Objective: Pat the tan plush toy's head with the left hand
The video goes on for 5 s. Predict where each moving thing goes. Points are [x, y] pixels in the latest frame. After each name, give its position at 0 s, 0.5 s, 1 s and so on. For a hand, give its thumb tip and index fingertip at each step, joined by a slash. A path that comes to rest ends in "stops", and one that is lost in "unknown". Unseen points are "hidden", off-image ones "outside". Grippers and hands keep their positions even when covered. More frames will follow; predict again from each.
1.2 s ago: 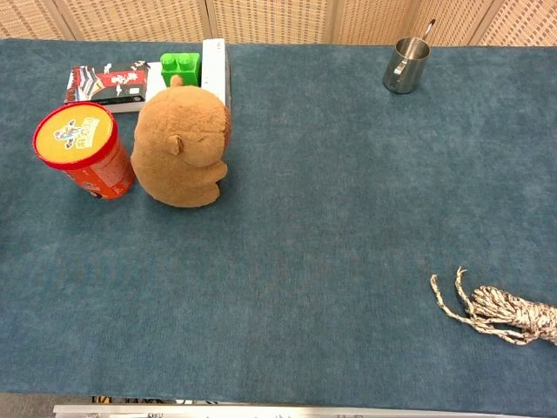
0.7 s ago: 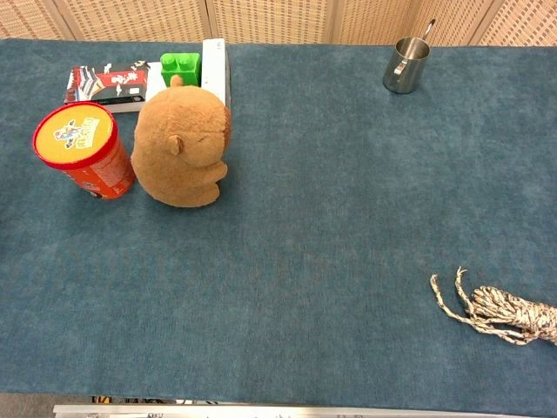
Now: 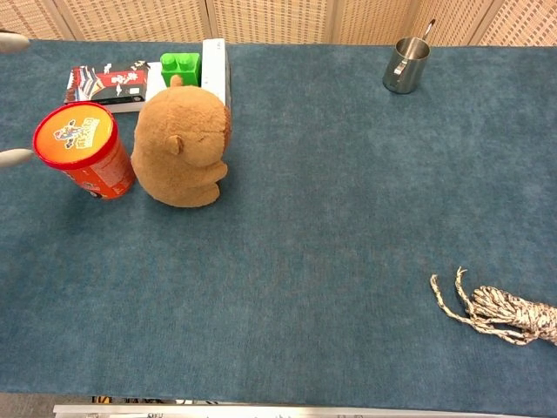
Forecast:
tan plush toy: [180, 145] [180, 145] [180, 145] [180, 145] [178, 147] [167, 143] [165, 146] [174, 146] [177, 145] [170, 145] [167, 145]
left white robot hand: [32, 154]/[29, 43] [114, 132]/[138, 41] [174, 143]/[209, 59] [211, 149]/[246, 71] [215, 152]/[241, 94] [187, 133]/[210, 85] [184, 115]/[208, 68] [206, 124]/[230, 74] [217, 138]/[238, 85] [200, 139]/[218, 87] [187, 131]/[206, 78]

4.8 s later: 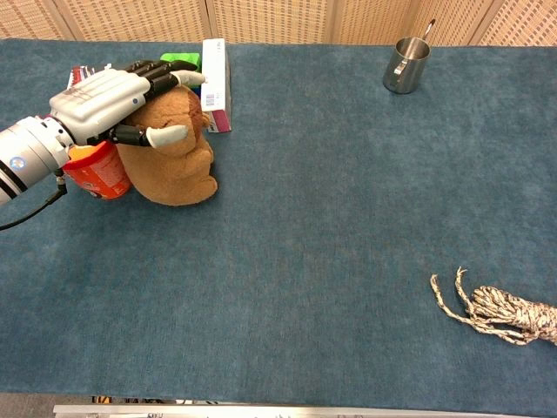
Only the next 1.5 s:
tan plush toy: [165, 143] [173, 145] [181, 144] [180, 144]
left white robot hand: [187, 132]/[205, 79] [181, 126]/[201, 73] [147, 106]/[165, 52] [110, 85]/[123, 32]

